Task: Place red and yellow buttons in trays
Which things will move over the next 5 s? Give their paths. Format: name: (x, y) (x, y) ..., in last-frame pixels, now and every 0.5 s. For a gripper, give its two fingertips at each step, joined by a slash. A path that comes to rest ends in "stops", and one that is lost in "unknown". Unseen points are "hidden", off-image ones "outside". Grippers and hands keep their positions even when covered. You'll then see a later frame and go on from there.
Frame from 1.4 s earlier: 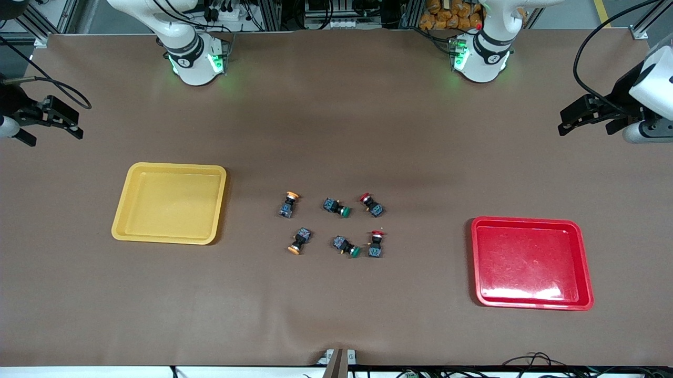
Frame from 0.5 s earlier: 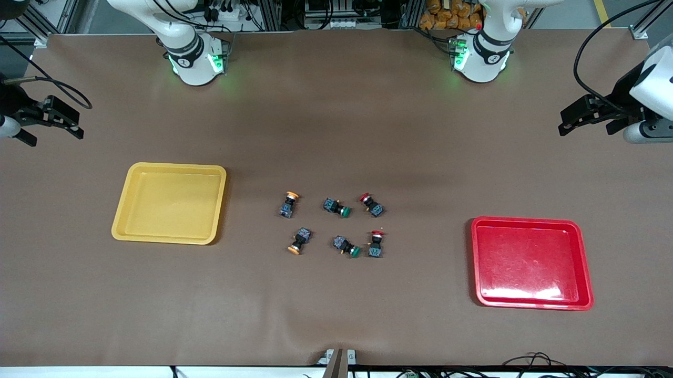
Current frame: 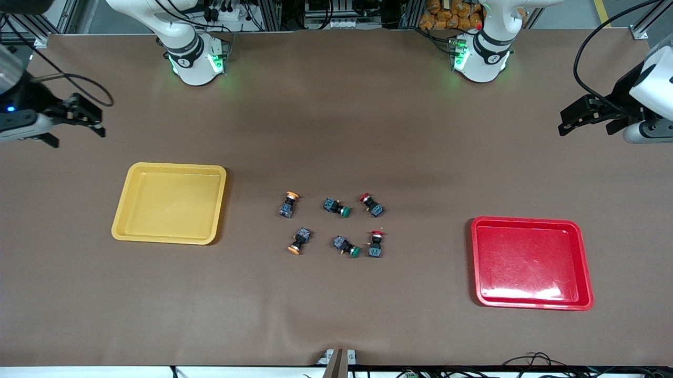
yellow push button: (289, 204) (289, 204) (289, 204) (289, 204) (289, 204) (289, 204) (289, 204) (289, 204) (289, 204) (263, 196) (169, 190)
robot's left gripper: (561, 133)/(605, 132) (561, 133)/(605, 132) (558, 133)/(602, 132) (516, 134)/(559, 138) (474, 155)/(513, 161) (434, 181)/(470, 185) (387, 208)/(419, 211) (365, 222)/(393, 225) (364, 230)/(391, 235) (366, 234)/(393, 240) (367, 236)/(389, 242)
robot's right gripper: (63, 144)/(106, 134) (168, 113)/(211, 104) (234, 130)/(273, 123) (259, 169)/(293, 164) (266, 187)/(296, 184) (273, 203)/(300, 200) (278, 204)/(304, 202) (284, 204)/(300, 203) (287, 204)/(296, 203) (262, 198)/(273, 198) (179, 173)/(193, 173)

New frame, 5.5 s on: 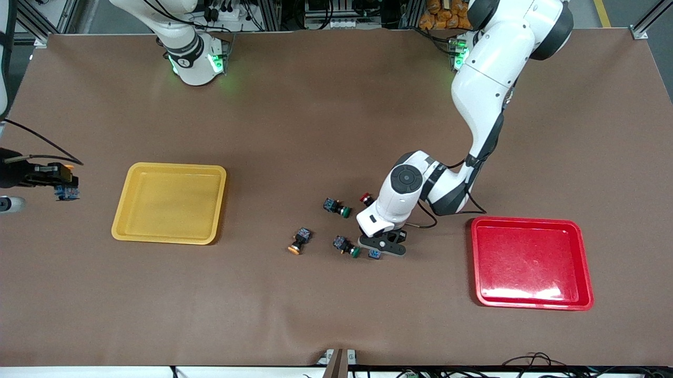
yellow push button: (67, 185) (99, 193) (131, 200) (146, 204) stops
red push button: (375, 246) hidden hidden hidden (568, 252) (547, 257) (540, 257) stops
robot's left gripper: (372, 242)/(381, 244) (406, 243)/(417, 245) (477, 226)/(490, 228) (554, 229)/(567, 231) (562, 247)/(573, 250) (540, 251)/(550, 254) (534, 252)/(550, 256) (539, 254)/(570, 262) (507, 226)/(540, 229) (442, 214)/(474, 208) (389, 213)/(417, 206)
robot's right gripper: (65, 184)/(77, 182) (110, 197)/(120, 195) (134, 203)/(143, 201) (140, 204)/(154, 201) (115, 195)/(142, 189) (98, 190)/(132, 181) (181, 204)/(217, 196) (239, 243)/(270, 236) (277, 238)/(306, 235) (284, 238)/(312, 237) (292, 239)/(315, 239)

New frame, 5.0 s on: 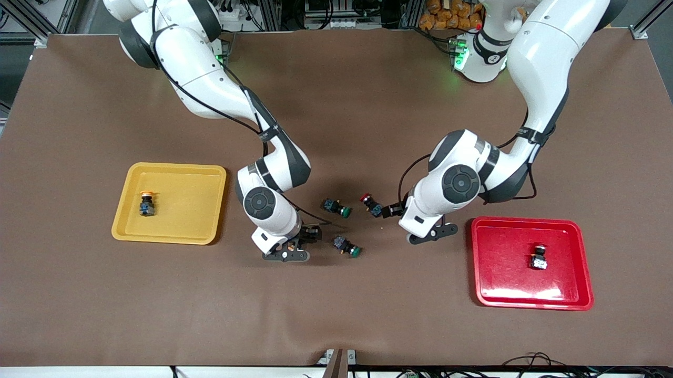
yellow push button: (300, 240) (298, 241) (288, 239) (240, 210) (164, 176) (142, 191) (159, 200) (171, 203) (177, 205) stops
robot's left gripper: (389, 214)/(417, 206) (398, 220)/(426, 212) (404, 223)/(433, 216) (406, 214)/(437, 215) (384, 203)/(413, 207) (374, 210)/(401, 209) (367, 214)/(392, 210) (359, 210)/(384, 204) (365, 209)/(378, 206) (386, 207)/(400, 204) (451, 208)/(468, 209)
robot's right gripper: (292, 240)/(315, 239) (297, 241)/(311, 240) (286, 238)/(300, 239) (255, 206)/(273, 206) (162, 160)/(181, 159) (138, 185)/(153, 183) (159, 198)/(173, 195) (170, 204)/(183, 202) (152, 203)/(179, 197) (93, 191)/(128, 182) (67, 186)/(105, 179)

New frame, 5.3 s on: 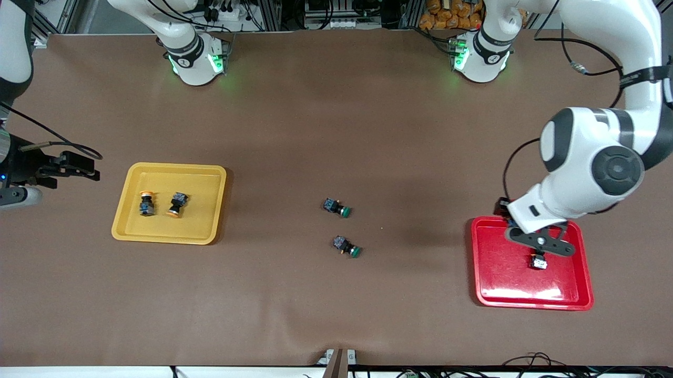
robot's left gripper: (502, 219)/(520, 224) (518, 244)/(534, 252) (517, 251)/(532, 257) (503, 247)/(519, 254) (509, 251)/(540, 263) (545, 226)/(583, 240) (556, 187)/(598, 197) (552, 156)/(595, 166) (561, 132)/(609, 139) (584, 130)/(633, 132) (578, 132)/(626, 135)
robot's right gripper: (58, 184)/(98, 177) (64, 182)/(103, 174) (39, 172)/(80, 165) outside/(41, 139) (4, 142)/(47, 134) (3, 135)/(47, 127) (3, 134)/(46, 126) (14, 137)/(56, 130) (17, 134)/(59, 126) stops

